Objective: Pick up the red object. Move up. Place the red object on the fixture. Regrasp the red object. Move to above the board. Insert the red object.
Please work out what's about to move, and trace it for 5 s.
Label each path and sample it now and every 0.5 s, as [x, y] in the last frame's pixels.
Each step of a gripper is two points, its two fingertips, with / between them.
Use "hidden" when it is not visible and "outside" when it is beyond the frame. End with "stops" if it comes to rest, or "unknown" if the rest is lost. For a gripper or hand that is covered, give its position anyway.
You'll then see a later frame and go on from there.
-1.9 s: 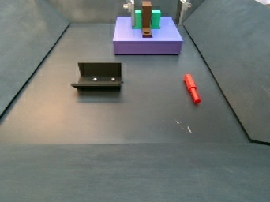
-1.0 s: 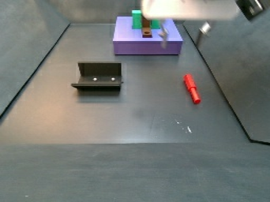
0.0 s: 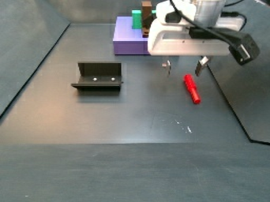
red peg: [192, 89] [192, 89] [192, 89] [190, 89] [188, 90] [189, 89] [190, 90] [194, 81] [187, 75] [168, 72] [148, 67]
gripper: [166, 74]/[195, 74] [166, 77]/[195, 78] [167, 79]/[195, 79] [168, 81]/[195, 81] [175, 80]/[188, 80] [175, 79]/[187, 79] [177, 81]/[190, 81] [181, 70]/[194, 70] [175, 66]/[189, 66] [154, 64]/[168, 65] [136, 58]/[150, 60]

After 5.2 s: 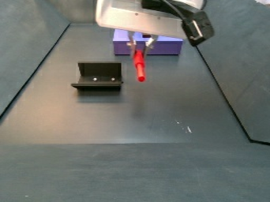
red peg: [140, 65] [124, 63] [116, 59] [105, 52] [100, 46] [99, 47] [100, 52] [101, 57] [102, 62] [102, 65] [103, 66]
gripper: [129, 55]/[143, 57] [112, 53]/[126, 55] [106, 49]/[121, 51] [94, 41]/[109, 43] [91, 34]/[106, 36] [89, 34]/[103, 36] [90, 38]/[104, 39] [95, 48]/[108, 50] [93, 49]/[106, 50] [91, 50]/[105, 50] [95, 53]/[108, 53]

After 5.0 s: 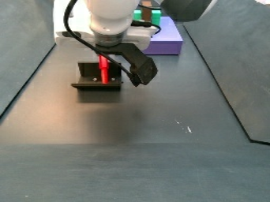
gripper: [95, 53]/[108, 53] [84, 46]/[115, 49] [73, 35]/[106, 38] [72, 34]/[107, 34] [76, 27]/[111, 24] [78, 31]/[112, 28] [83, 50]/[115, 48] [89, 58]/[118, 56] [90, 57]/[120, 56] [92, 59]/[122, 57] [93, 59]/[122, 57]

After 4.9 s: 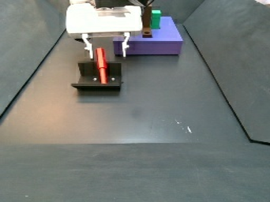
red peg: [102, 65] [105, 65] [109, 64] [108, 62] [107, 56] [107, 34] hidden hidden hidden hidden hidden
gripper: [92, 59]/[122, 57] [94, 61]/[123, 59] [103, 60]/[116, 59] [101, 58]/[114, 57] [100, 57]/[113, 57] [98, 29]/[113, 29] outside outside outside outside outside

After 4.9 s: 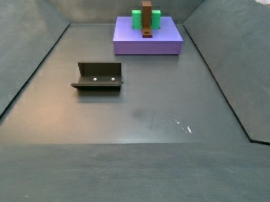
red peg: hidden hidden hidden hidden hidden [139, 0] [142, 1] [147, 6] [149, 9] [148, 9] [148, 14]
gripper: outside outside outside outside outside outside outside outside outside/[155, 1] outside [142, 5]/[153, 7]

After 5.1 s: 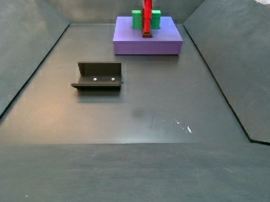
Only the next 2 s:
red peg: [148, 15] [148, 23] [148, 25] [148, 26] [149, 28]
gripper: [142, 6]/[153, 7] [142, 15]/[153, 16] [142, 18]/[153, 19] [140, 18]/[151, 19] [143, 21]/[153, 22]

